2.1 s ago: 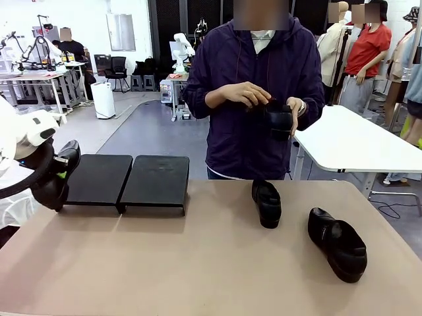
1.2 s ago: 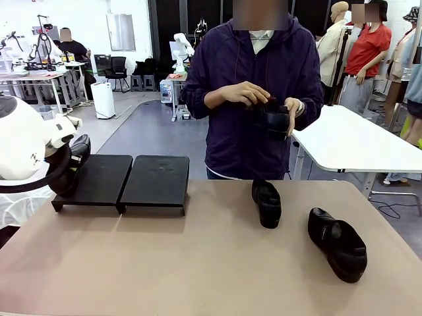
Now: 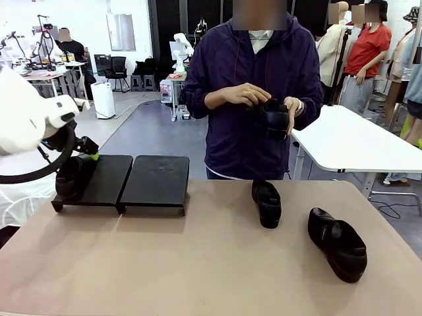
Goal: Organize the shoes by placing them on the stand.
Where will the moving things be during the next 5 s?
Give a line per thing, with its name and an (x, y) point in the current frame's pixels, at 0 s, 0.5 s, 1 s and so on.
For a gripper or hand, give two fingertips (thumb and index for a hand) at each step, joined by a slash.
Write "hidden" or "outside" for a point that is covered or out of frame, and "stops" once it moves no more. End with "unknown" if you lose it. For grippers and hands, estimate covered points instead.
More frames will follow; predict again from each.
black leather shoe: (272, 119) (273, 119) (272, 118) (270, 116) (268, 115) (266, 114) (264, 113) (265, 113) (266, 113) (268, 113) (276, 118)
reddish-brown shoe brush: (258, 101) (257, 102) (255, 102) (253, 100) (250, 97) (247, 94) (241, 90) (238, 89) (239, 89) (242, 88) (246, 89)
hand on the left: (256, 92)/(270, 97) (254, 92)/(269, 97) (252, 91)/(267, 96) (249, 89)/(264, 94) (245, 87)/(259, 92) (240, 86)/(253, 89) (235, 84)/(247, 89) (234, 83)/(245, 89) (236, 83)/(246, 89) (238, 83)/(249, 89) (242, 83)/(253, 89)
hand on the right: (286, 102)/(289, 135) (285, 102)/(290, 134) (284, 101)/(289, 133) (280, 99)/(286, 132) (278, 98)/(283, 130) (275, 97)/(281, 129) (273, 96)/(278, 128) (273, 95)/(279, 127) (274, 94)/(280, 126) (277, 95)/(282, 127) (286, 100)/(292, 131)
robot's left gripper: (95, 157)/(71, 153) (24, 167)/(5, 164) outside outside stops
robot's right gripper: outside outside outside outside outside outside outside outside/(394, 185) (382, 212)/(337, 203) outside/(388, 175) (411, 176)/(373, 165)

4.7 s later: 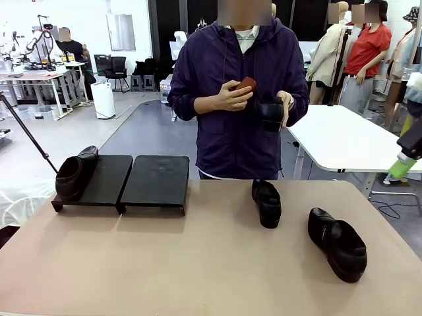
black leather shoe: (269, 113) (281, 121) (336, 174) (374, 214) (380, 237) (382, 246) stops
reddish-brown shoe brush: (244, 88) (247, 90) (253, 93) (257, 99) (257, 103) (254, 100) (247, 93) (240, 88) stops
hand on the left: (240, 82)/(251, 88) (243, 84)/(255, 90) (249, 87)/(260, 94) (252, 93)/(262, 102) (252, 98)/(262, 107) (249, 95)/(259, 104) (242, 89)/(253, 96) (235, 85)/(247, 90) (233, 82)/(245, 86) (232, 83)/(244, 87) (234, 86)/(246, 90)
hand on the right: (278, 95)/(283, 127) (291, 103)/(299, 134) (348, 162)/(360, 173) (400, 210)/(407, 213) (405, 235)/(414, 241) (397, 215)/(409, 220) (322, 172)/(331, 178) (271, 175)/(275, 181) (273, 180)/(277, 188) stops
robot's right gripper: outside/(394, 175) (386, 174)/(350, 165) (385, 177)/(350, 167) outside outside outside outside outside outside/(383, 170) (302, 195)/(269, 185) (301, 196)/(268, 186)

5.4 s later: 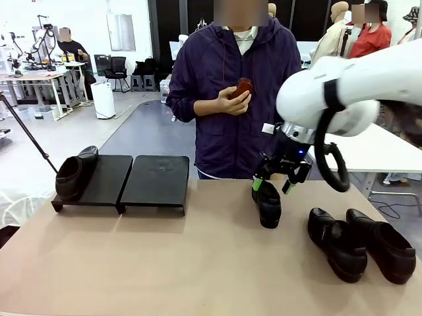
black leather shoe: (266, 203) (266, 203) (266, 203) (266, 203) (266, 203) (266, 203) (266, 203) (280, 193) (308, 186) (309, 194) (280, 212)
reddish-brown shoe brush: (241, 89) (250, 90) stops
hand on the left: (237, 88)/(249, 92) (245, 88)/(258, 93) stops
hand on the right: (272, 178)/(277, 186) (277, 179)/(282, 186) stops
robot's right gripper: (284, 193)/(255, 188) (270, 183)/(245, 180) (270, 184)/(245, 182) (268, 196)/(244, 194) (263, 197)/(242, 194) (259, 202)/(248, 201) (256, 201)/(255, 201) (267, 191)/(266, 191) (298, 181)/(296, 180) (298, 187)/(297, 187) (290, 191)/(288, 191)

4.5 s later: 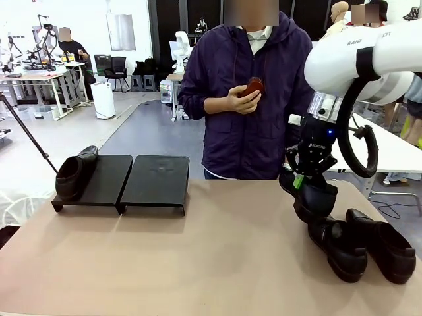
black leather shoe: (309, 194) (280, 212) (247, 232) (199, 254) (185, 261) (183, 262) stops
reddish-brown shoe brush: (252, 88) (251, 89) (251, 89) (253, 90) (253, 91) (254, 91) (254, 91) (254, 90) (255, 90) (258, 91) (264, 90)
hand on the left: (247, 86)/(259, 92) (246, 87)/(258, 92) (246, 87)/(258, 92) (248, 87)/(260, 92) (248, 89)/(260, 94) (250, 89)/(262, 94) (250, 89)/(261, 93) (250, 88)/(261, 93) (251, 88)/(263, 93) (253, 90)/(266, 94) (260, 88)/(272, 93)
robot's right gripper: (298, 187)/(297, 187) (290, 191)/(288, 191) (234, 221)/(232, 221) (186, 247)/(185, 247) (171, 256)/(170, 256) (170, 259)/(168, 259) (178, 257)/(162, 257) (196, 225)/(162, 220) (335, 195)/(298, 177) outside/(412, 154) outside/(414, 159)

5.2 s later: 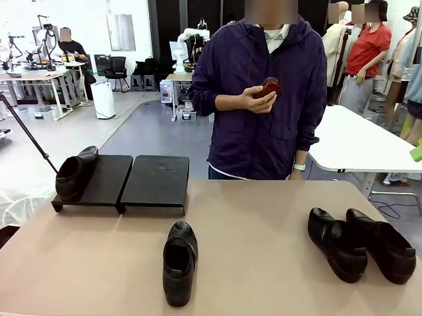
black leather shoe: (180, 263) (180, 263) (180, 263) (180, 263) (180, 263) (180, 263) (180, 263) (180, 263) (180, 263) (179, 261) (163, 241)
reddish-brown shoe brush: (267, 89) (265, 91) (262, 92) (262, 90) (259, 90) stops
hand on the left: (262, 88)/(275, 93) (261, 90)/(273, 95) (258, 92)/(270, 97) (258, 91)/(271, 96) (254, 90)/(266, 96) stops
robot's left gripper: outside outside (10, 159)/outside (122, 226)/(88, 234) (176, 245)/(139, 254) (177, 256)/(139, 261) (179, 261)/(146, 261) (179, 265)/(147, 266) (172, 262)/(155, 263) (165, 264)/(164, 264) (165, 241)/(164, 241)

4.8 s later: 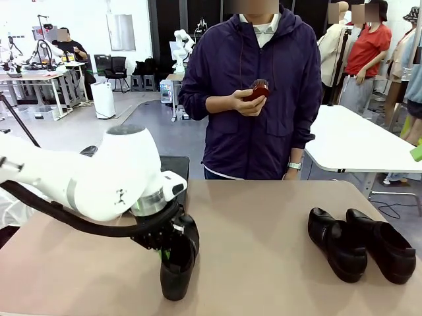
black leather shoe: (179, 257) (137, 218) (89, 192) (66, 183) (76, 183) (78, 184) (88, 176) (97, 168) (102, 163) (103, 171) (104, 173)
reddish-brown shoe brush: (257, 91) (254, 91) (252, 91) (251, 91) stops
hand on the left: (253, 91)/(264, 96) (250, 91)/(262, 96) (247, 91)/(259, 96) (246, 92)/(258, 97) stops
robot's left gripper: (167, 256)/(165, 256) (140, 217)/(139, 216) (66, 189)/(64, 189) (52, 188)/(51, 189) (59, 189)/(57, 189) (59, 191)/(58, 191) (79, 175)/(78, 175) (91, 169)/(90, 169) (91, 169)/(90, 169) (96, 170)/(87, 171) (104, 168)/(84, 170)

